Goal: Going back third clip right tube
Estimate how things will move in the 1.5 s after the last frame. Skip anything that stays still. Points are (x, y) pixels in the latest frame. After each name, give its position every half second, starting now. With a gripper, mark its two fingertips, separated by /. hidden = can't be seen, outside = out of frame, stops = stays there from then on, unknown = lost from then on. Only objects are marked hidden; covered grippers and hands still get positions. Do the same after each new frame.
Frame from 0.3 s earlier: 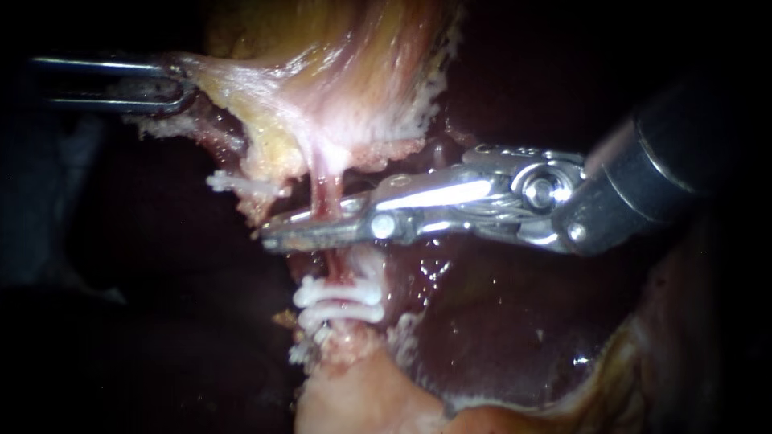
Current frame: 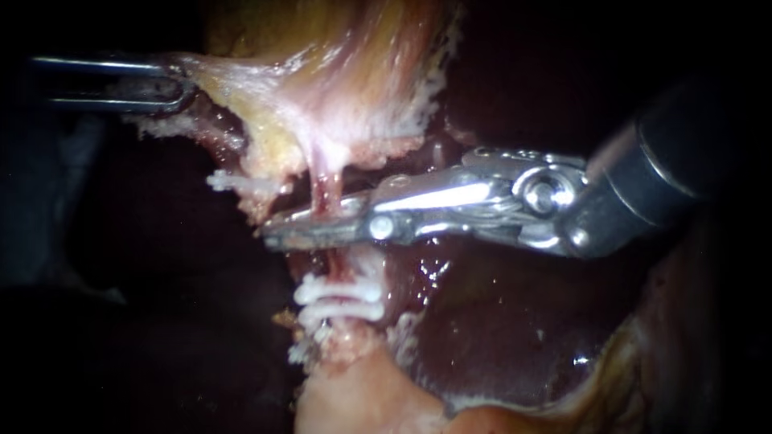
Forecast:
white surgical clip: (309, 225) (316, 206) (318, 198) (318, 198)
right gripper: (264, 242)/(268, 227) (285, 240)/(290, 191) (350, 251)/(357, 182) (425, 274)/(427, 195)

